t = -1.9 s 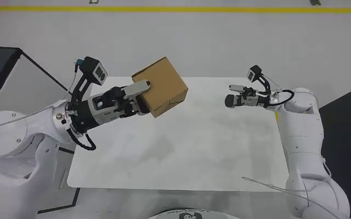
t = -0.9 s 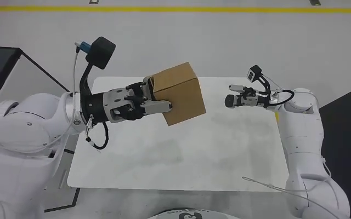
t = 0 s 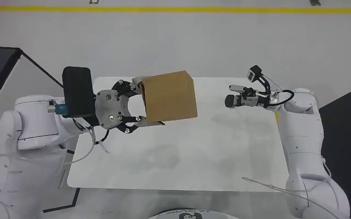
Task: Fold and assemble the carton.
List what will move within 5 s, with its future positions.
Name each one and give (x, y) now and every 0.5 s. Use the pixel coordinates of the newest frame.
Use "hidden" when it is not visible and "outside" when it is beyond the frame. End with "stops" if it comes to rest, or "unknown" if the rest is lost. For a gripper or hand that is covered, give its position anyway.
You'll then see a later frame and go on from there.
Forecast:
brown cardboard carton: (169, 96) (173, 95) (177, 89) (172, 92) (166, 93) (158, 96) (152, 101) (154, 91) (161, 87) (165, 97) (168, 105)
robot's left gripper: (154, 100) (157, 100) (163, 99) (158, 95) (153, 104) (141, 98) (134, 105) (142, 89) (145, 87) (153, 96) (156, 101)

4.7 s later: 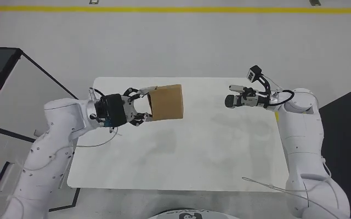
brown cardboard carton: (166, 102) (170, 107) (175, 112) (184, 119) (185, 121) (185, 123) (184, 125) (183, 128) stops
robot's left gripper: (155, 102) (158, 105) (165, 108) (178, 121) (177, 121) (178, 123) (177, 125) (177, 127) (175, 128) (166, 119) (147, 115)

